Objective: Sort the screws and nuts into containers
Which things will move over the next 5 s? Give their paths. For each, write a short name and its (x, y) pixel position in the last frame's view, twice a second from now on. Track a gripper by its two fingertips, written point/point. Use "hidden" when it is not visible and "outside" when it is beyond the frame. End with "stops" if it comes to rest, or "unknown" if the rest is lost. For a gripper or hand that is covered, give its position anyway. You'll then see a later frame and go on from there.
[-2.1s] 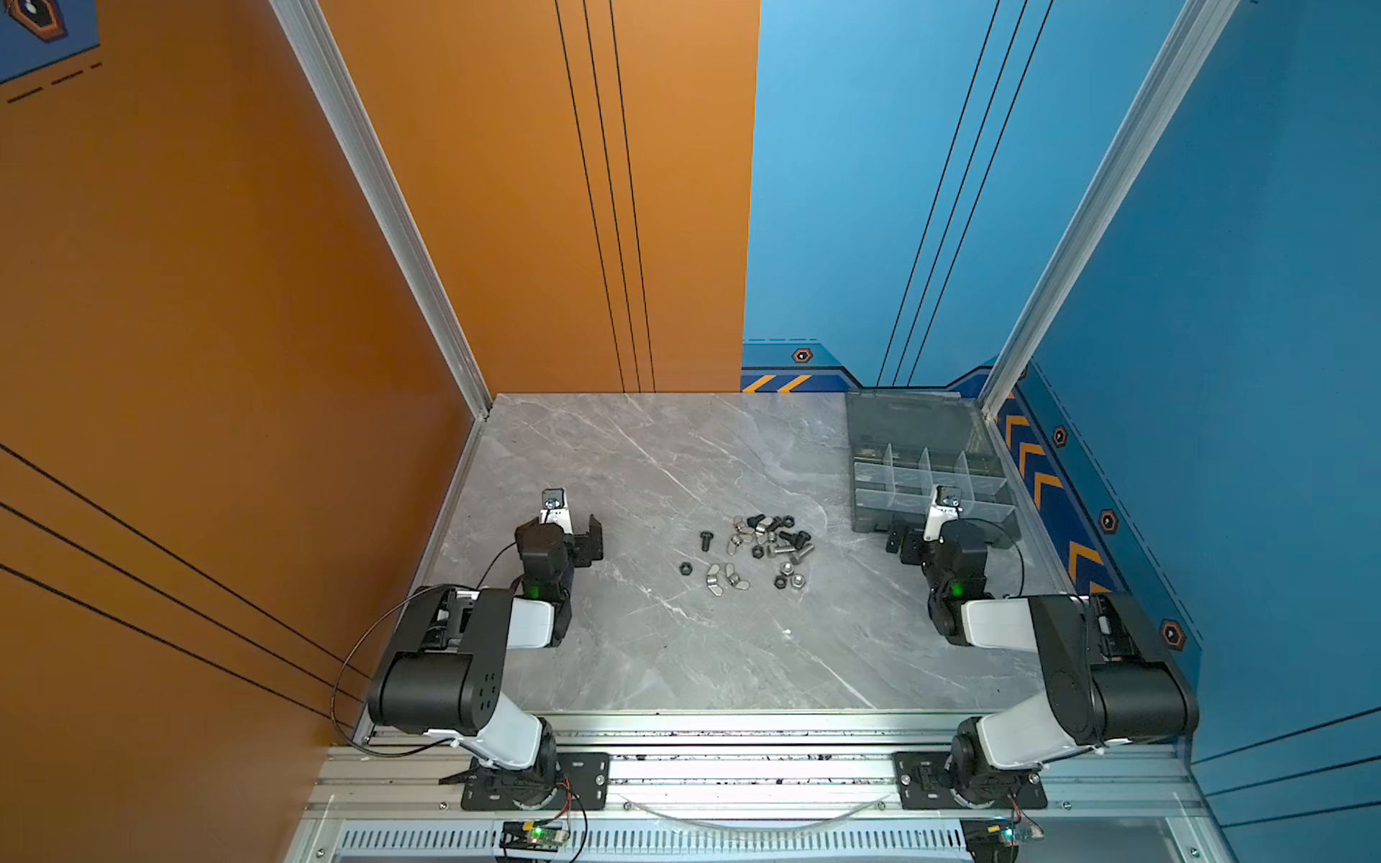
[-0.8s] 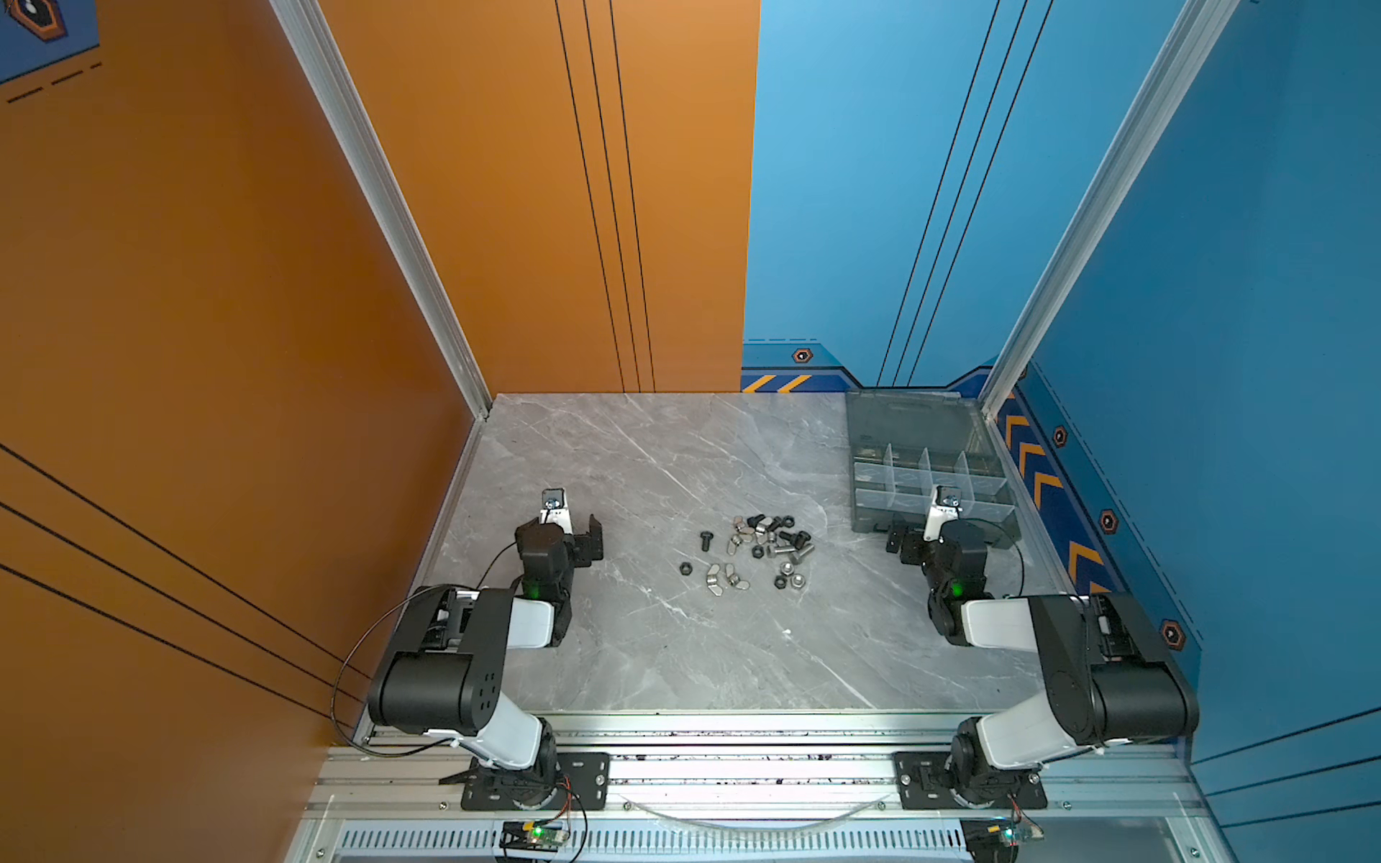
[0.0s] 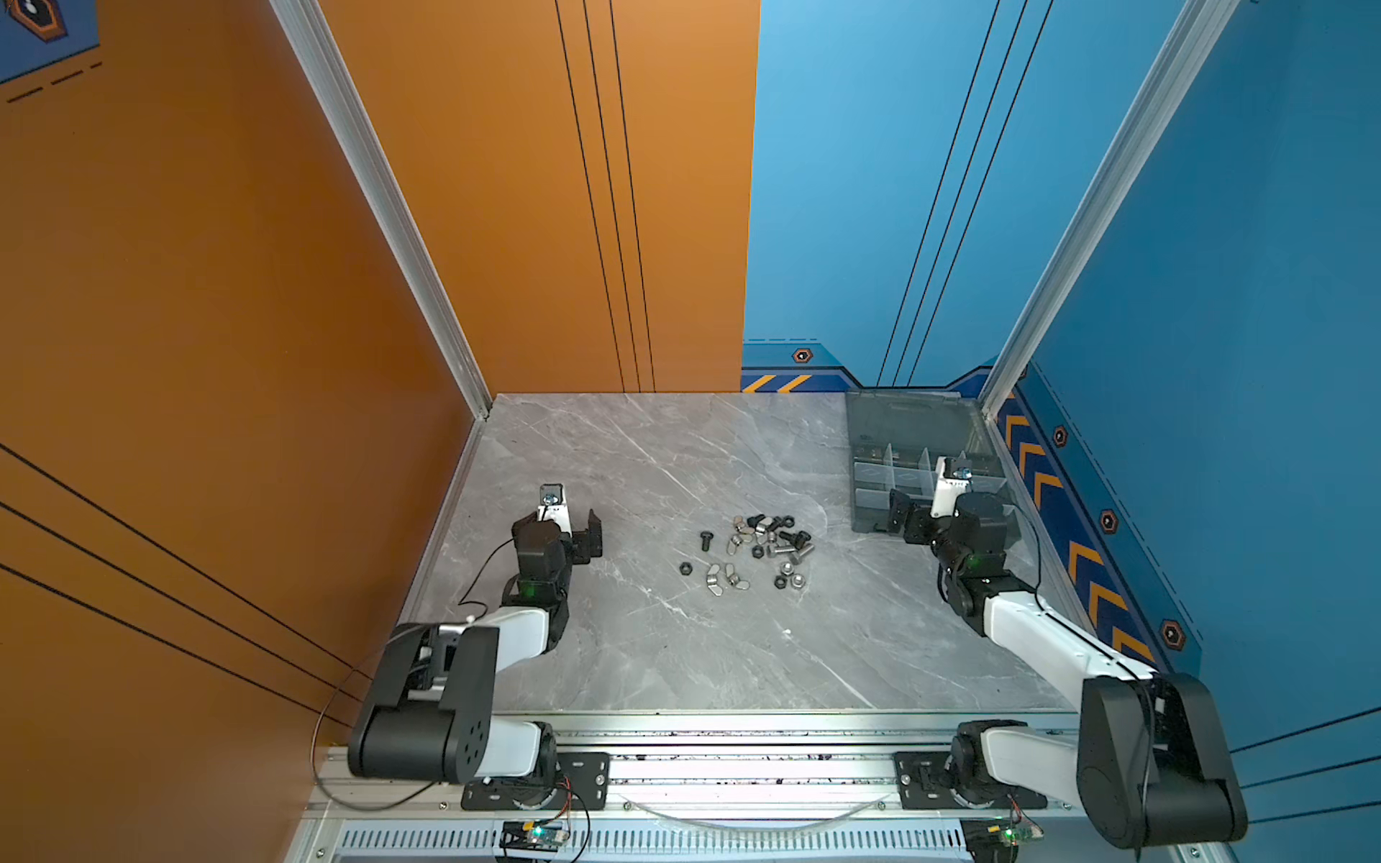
robot's left gripper: (538, 514)/(592, 513) (585, 501)/(637, 497) (612, 568)/(657, 552) (617, 581)/(661, 564) (620, 584)/(665, 568) (620, 588)/(665, 571) (620, 588)/(665, 572) (623, 590)/(668, 574) (625, 589)/(671, 573) (635, 583)/(680, 570) (642, 584)/(687, 570)
robot's right gripper: (891, 494)/(944, 497) (803, 526)/(846, 513) (745, 576)/(781, 555) (733, 578)/(762, 562) (725, 589)/(746, 574) (727, 590)/(743, 578) (726, 589)/(741, 578) (728, 586)/(738, 579) (733, 584)/(738, 580) (804, 491)/(810, 490) (860, 476)/(867, 478)

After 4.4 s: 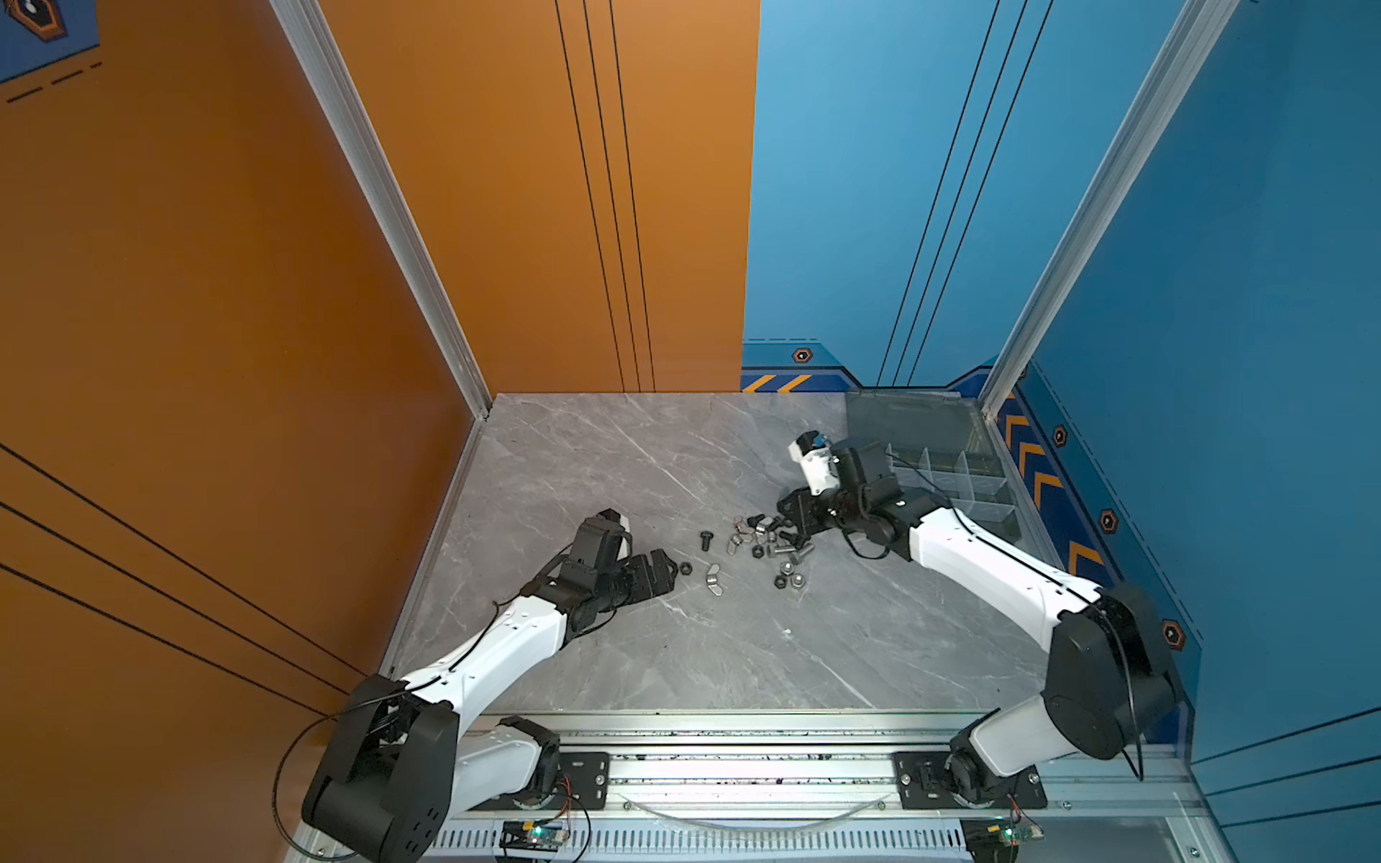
robot's right gripper: (780, 507)/(786, 506) (854, 475)/(861, 476) (873, 466)/(880, 468) (873, 476)/(880, 478) (871, 476)/(877, 478) (866, 478)/(883, 482) (840, 475)/(862, 478) (760, 544)/(785, 546) (714, 573)/(739, 575) (693, 569)/(718, 568) (701, 578)/(723, 575)

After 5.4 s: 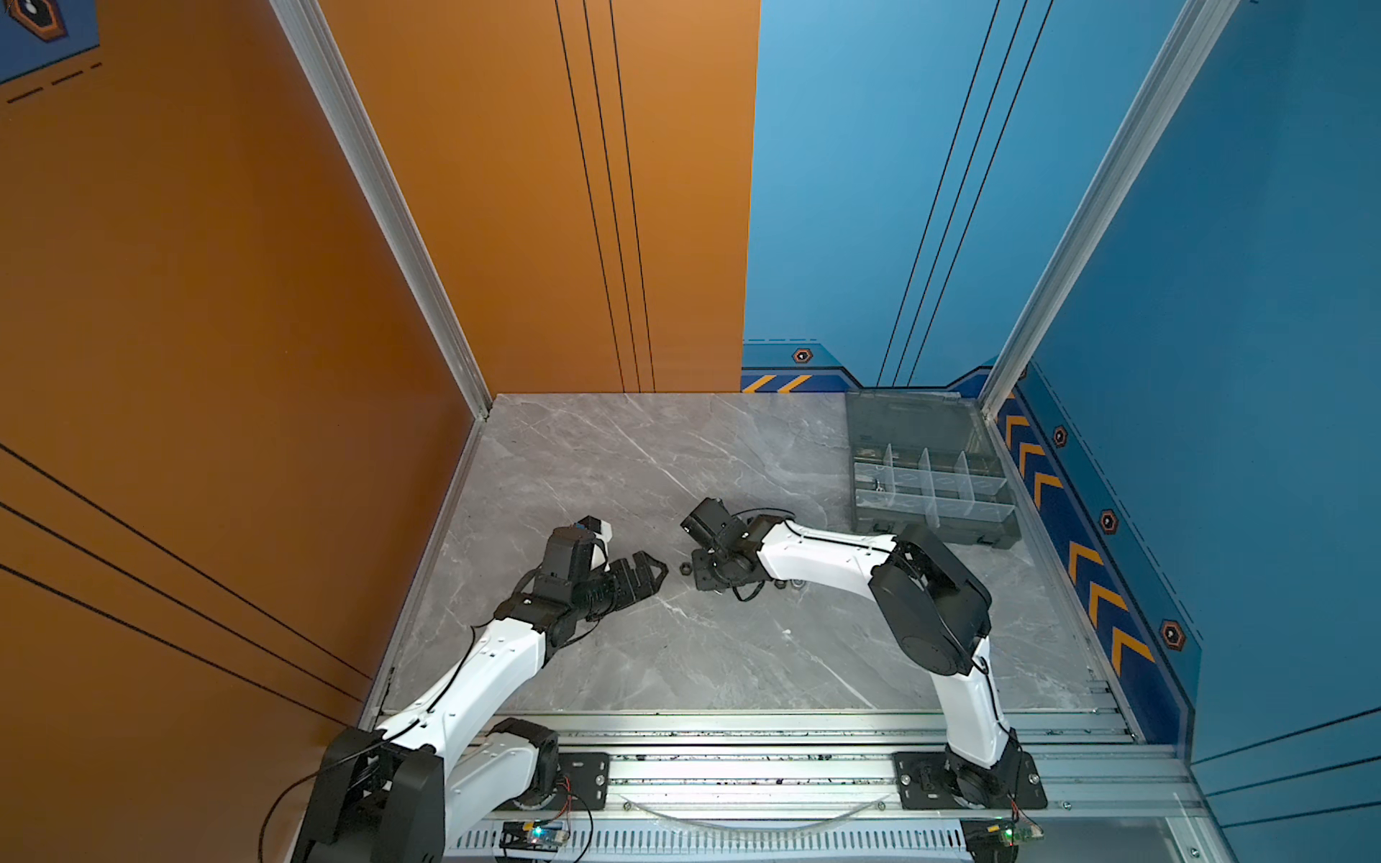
robot's right gripper: (703, 576)/(718, 574) (702, 578)/(717, 575) (700, 583)/(716, 578) (704, 587)/(715, 583) (712, 590)/(719, 588) (773, 514)/(780, 514) (850, 451)/(857, 453) (868, 465)/(875, 467) (867, 477)/(873, 479) (863, 478)/(881, 483) (851, 467)/(872, 473)

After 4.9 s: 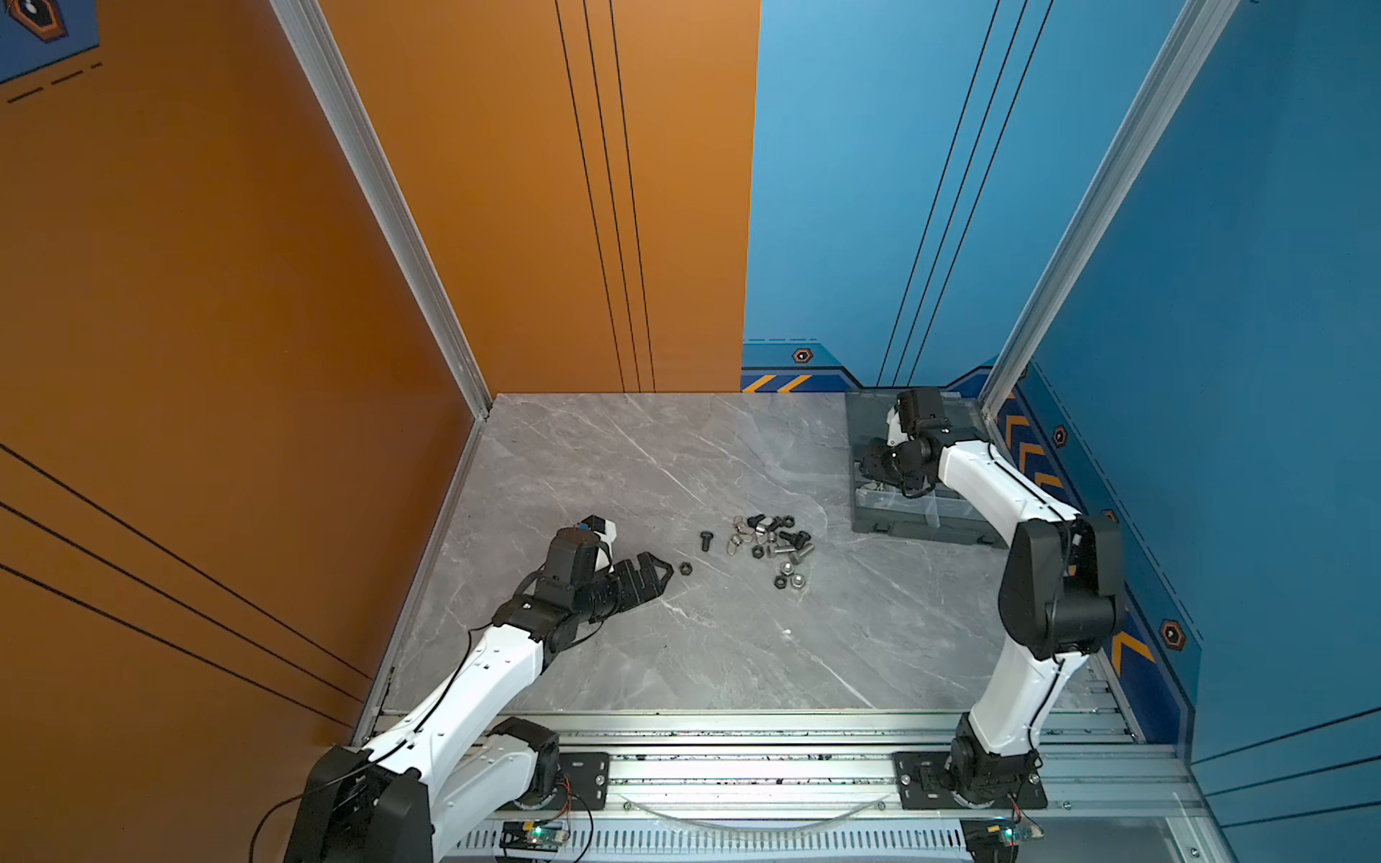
robot's left gripper: (631, 589)/(672, 570) (636, 586)/(676, 568) (656, 571)/(699, 556) (662, 570)/(704, 556) (651, 573)/(693, 557) stops
robot's right gripper: (859, 468)/(880, 474) (790, 506)/(811, 510) (778, 520)/(799, 524) (740, 534)/(762, 537) (726, 533)/(749, 538) (723, 531)/(746, 537) (717, 543)/(740, 548) (718, 545)/(741, 549) (721, 540)/(742, 544) stops

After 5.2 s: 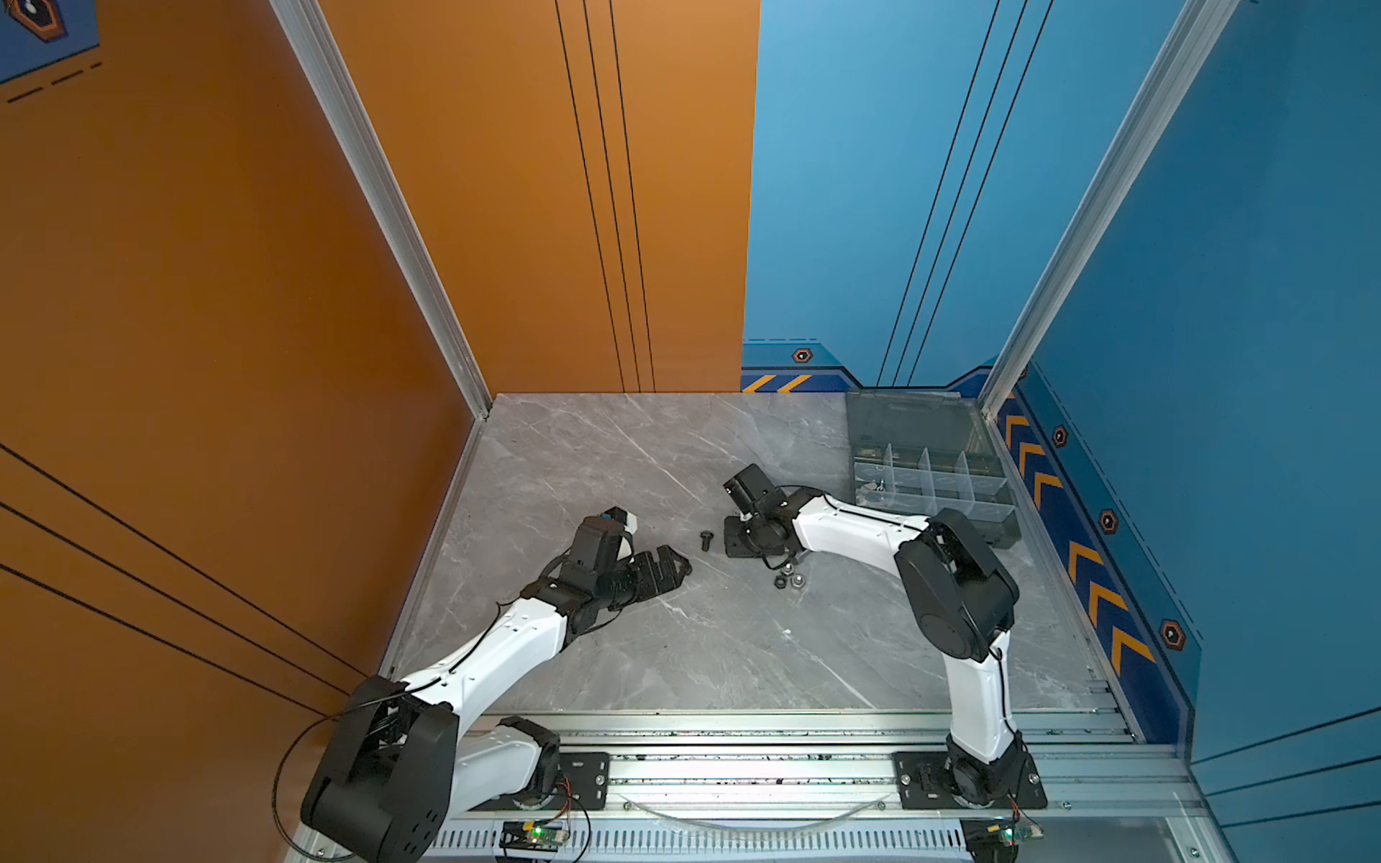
robot's right gripper: (734, 545)/(739, 545) (796, 482)/(801, 483) (865, 470)/(870, 472) (875, 465)/(880, 467) (872, 478)/(878, 480) (861, 473)/(880, 480) (781, 466)/(802, 465) (722, 490)/(748, 491) (721, 497)/(748, 500) (727, 507)/(750, 508) (729, 510)/(747, 511)

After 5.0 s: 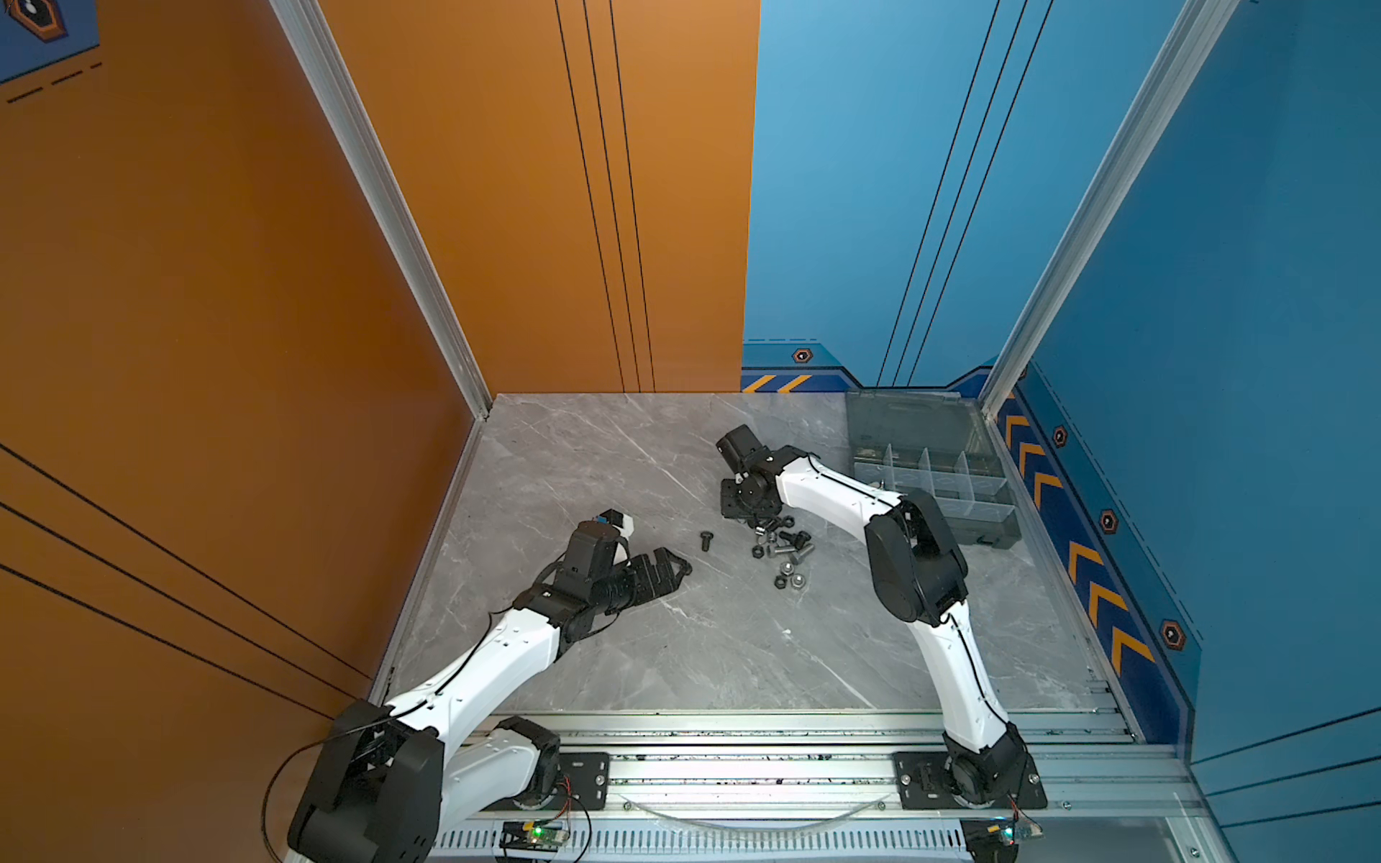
robot's right gripper: (729, 509)/(747, 510) (733, 513)/(744, 514) (735, 513)/(741, 513) (759, 479)/(766, 480) (857, 455)/(863, 457) (873, 472)/(880, 474) (871, 479)/(878, 481) (866, 480)/(882, 484) (857, 481)/(877, 487) (803, 497)/(823, 501) (765, 519)/(787, 519)

